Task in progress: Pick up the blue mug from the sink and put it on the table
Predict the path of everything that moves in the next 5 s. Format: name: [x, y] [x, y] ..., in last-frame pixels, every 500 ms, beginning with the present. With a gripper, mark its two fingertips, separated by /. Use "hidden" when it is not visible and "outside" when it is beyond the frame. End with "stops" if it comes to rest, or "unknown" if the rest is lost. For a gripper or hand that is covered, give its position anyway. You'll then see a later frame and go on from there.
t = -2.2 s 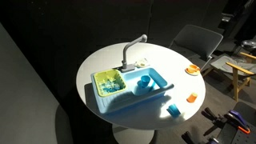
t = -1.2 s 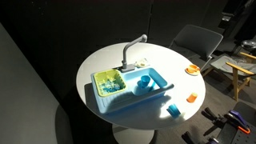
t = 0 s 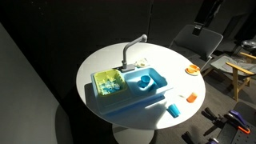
gripper: [206, 28]/[196, 35] [190, 34]/[181, 42] [177, 42]/[168, 50] [169, 49]/[159, 56] [165, 57]/[155, 64] [162, 65]/[152, 72] [158, 70]/[148, 78] [156, 74]/[147, 82] [156, 74]/[147, 82] [154, 74]/[145, 83] [148, 73]/[140, 82]

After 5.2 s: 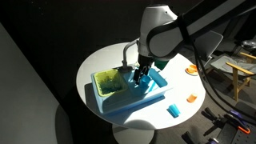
blue mug: [145, 81] [145, 81] [144, 82] [143, 83] [142, 84] [141, 86] [145, 84] [151, 82] [158, 81] [170, 79] [179, 79]
gripper: [146, 75]/[138, 83] [143, 79]/[136, 88] [141, 83]/[137, 88] [139, 85]/[139, 86] [139, 86]/[138, 87] [138, 88]/[138, 89] [142, 86]/[142, 87] [147, 83]/[147, 84] [155, 83]/[154, 84] [167, 81]/[166, 82] [175, 80]/[174, 81]

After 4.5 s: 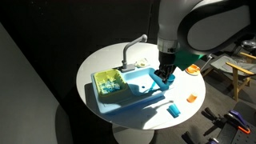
blue mug: [170, 79] [178, 79] [183, 78] [187, 76] [192, 78] [194, 81] [195, 84] stops
gripper: [166, 81]/[165, 82] [175, 80]/[174, 81] [179, 79]/[179, 79] [184, 77]/[183, 77] [188, 79]/[188, 79] [190, 82]/[190, 82] [192, 85]/[192, 85] [193, 86]/[193, 86] [196, 84]/[189, 86] [196, 82]/[185, 85] [197, 82]/[184, 85]

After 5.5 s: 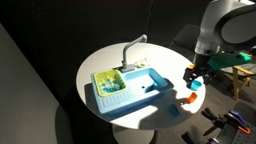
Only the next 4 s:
gripper: [205, 85]/[189, 88] [205, 89]/[190, 95] [211, 87]/[196, 96] [218, 77]/[202, 87] [205, 65]/[190, 73] [197, 65]/[183, 71] [196, 68]/[182, 72] stops

